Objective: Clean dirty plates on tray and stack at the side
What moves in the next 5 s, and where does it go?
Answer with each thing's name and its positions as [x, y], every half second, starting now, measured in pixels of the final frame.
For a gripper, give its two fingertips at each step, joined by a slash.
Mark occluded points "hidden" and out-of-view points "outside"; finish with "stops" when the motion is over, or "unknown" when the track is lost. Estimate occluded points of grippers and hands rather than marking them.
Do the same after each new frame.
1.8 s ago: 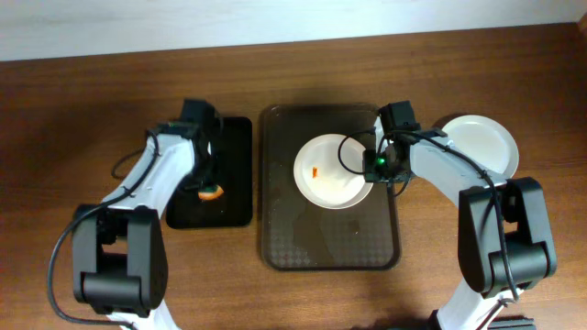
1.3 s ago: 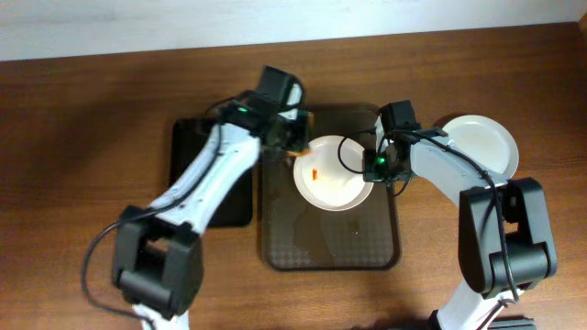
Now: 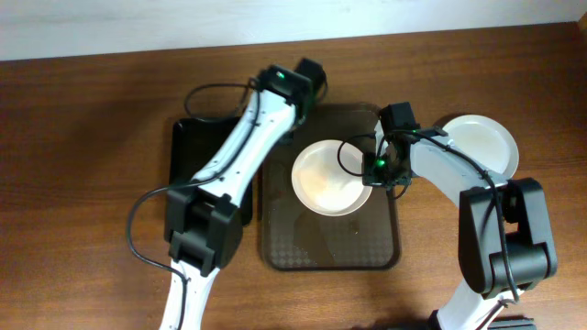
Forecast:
green and orange sponge: hidden [211, 153] [208, 173] stops
white plate: [331, 178] [331, 178] [334, 179] [313, 149] [269, 133] [225, 116] [332, 113] [439, 110] [474, 150] stops
robot's left gripper: [255, 141]/[255, 141] [210, 151]/[210, 151] [165, 142]/[216, 133] [152, 151]/[208, 141] stops
robot's right gripper: [370, 181]/[370, 181] [370, 181]/[371, 181] [371, 181]/[372, 181] [355, 144]/[355, 144] [244, 124]/[244, 124] [257, 107]/[257, 107] [273, 118]/[274, 118] [479, 130]/[479, 130] [497, 148]/[510, 167] [350, 164]/[389, 151] [393, 214]/[441, 195]

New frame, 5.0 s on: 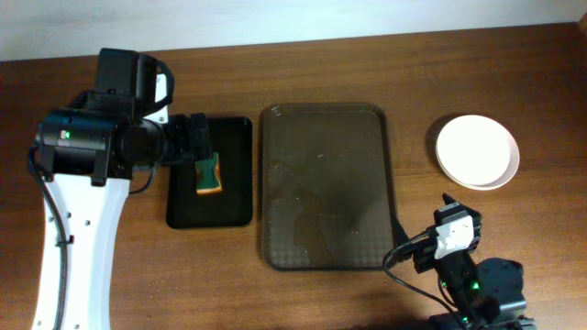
robot's left gripper: [152, 152]/[207, 142] [152, 151]/[207, 141] [131, 143]/[190, 131] [105, 215]/[156, 198] [127, 223]/[172, 209] stops

